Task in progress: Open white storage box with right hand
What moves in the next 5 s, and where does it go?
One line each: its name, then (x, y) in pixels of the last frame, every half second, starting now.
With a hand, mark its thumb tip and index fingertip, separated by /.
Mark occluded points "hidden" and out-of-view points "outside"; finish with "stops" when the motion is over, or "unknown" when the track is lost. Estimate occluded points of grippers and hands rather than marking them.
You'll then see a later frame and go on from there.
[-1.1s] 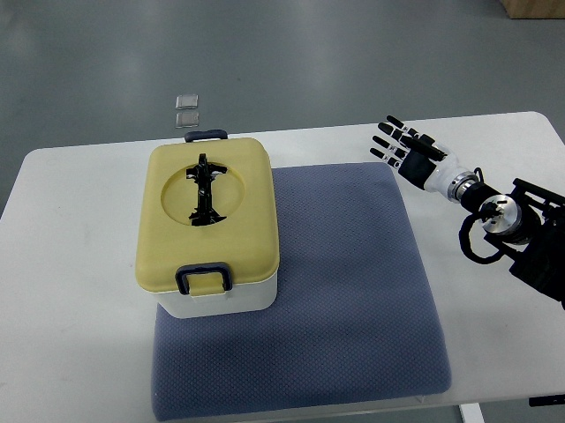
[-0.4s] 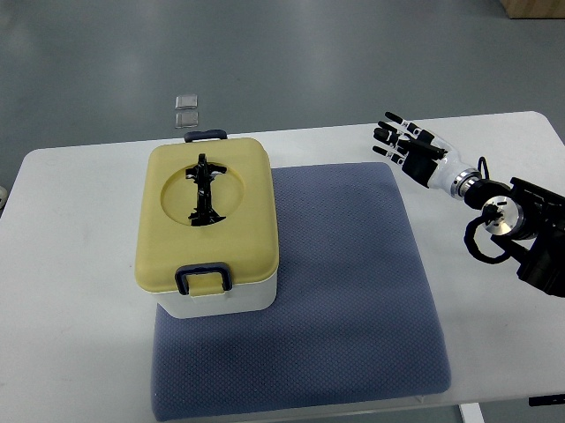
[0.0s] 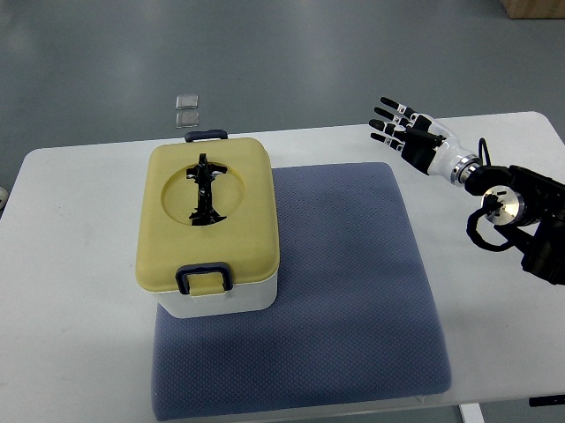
white and black robot hand: (383, 129)/(371, 136) (380, 105)/(394, 94) (347, 72)/(350, 16) (280, 119)/(223, 83) (237, 157)/(146, 136) (233, 180)/(146, 167) (230, 188)/(145, 176) (223, 189)/(148, 182) (217, 187)/(171, 190) (212, 179)/(184, 186) (206, 168)/(181, 175)

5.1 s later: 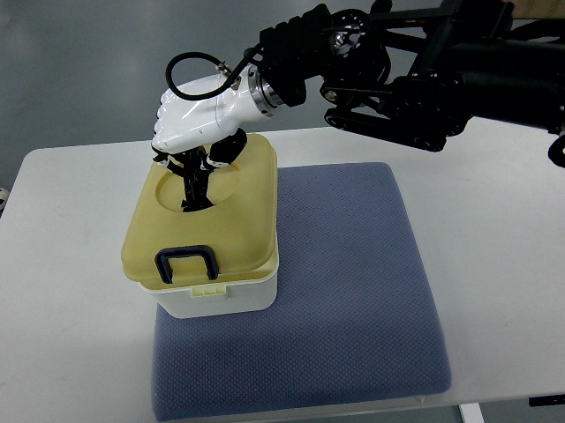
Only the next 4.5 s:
yellow box lid with black handle: (203, 207) (303, 161) (404, 114) (426, 135) (397, 184) (379, 208) (374, 221) (379, 226) stops
white and black robot hand: (205, 166)/(181, 173) (309, 119)/(288, 122) (414, 73)/(396, 72) (444, 101)/(426, 97) (414, 152)/(394, 148) (396, 176)/(377, 172) (391, 191)/(352, 175) (391, 186)/(334, 153) (375, 150)/(346, 124) (358, 114)/(358, 94)

